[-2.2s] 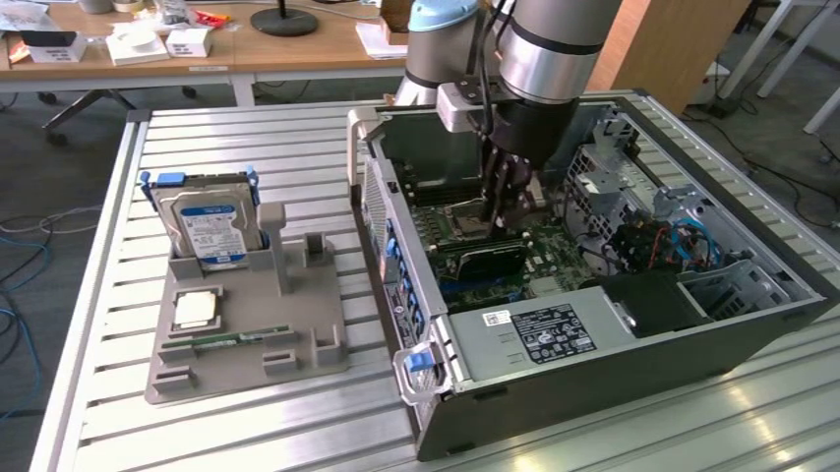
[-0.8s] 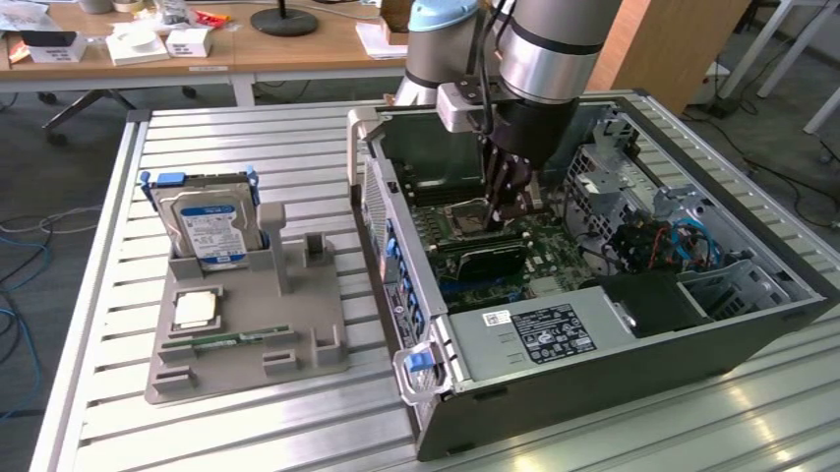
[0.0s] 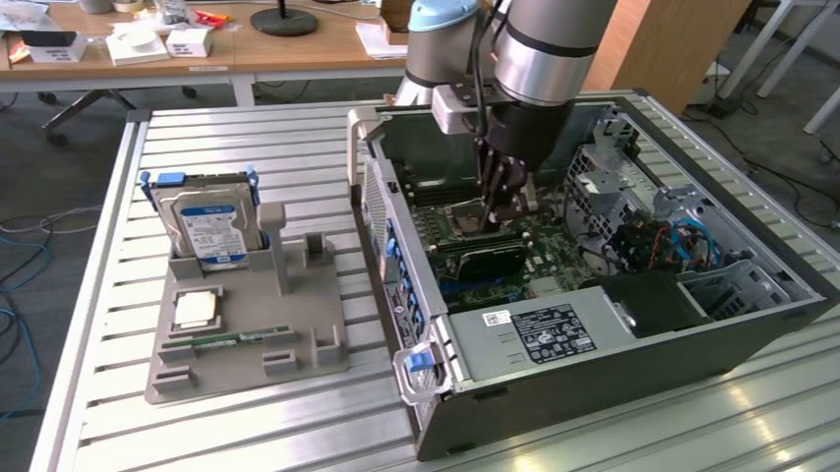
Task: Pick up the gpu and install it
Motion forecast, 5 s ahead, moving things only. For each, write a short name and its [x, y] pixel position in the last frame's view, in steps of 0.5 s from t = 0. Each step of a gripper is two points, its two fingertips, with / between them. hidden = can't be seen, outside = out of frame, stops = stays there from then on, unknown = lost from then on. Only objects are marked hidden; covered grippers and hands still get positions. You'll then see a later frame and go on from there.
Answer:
black robot gripper: [487, 232]/[484, 228] [482, 234]/[480, 230] [477, 236]/[475, 232] [475, 237]/[473, 233] [474, 237]/[472, 234] [473, 238]/[471, 234] stops

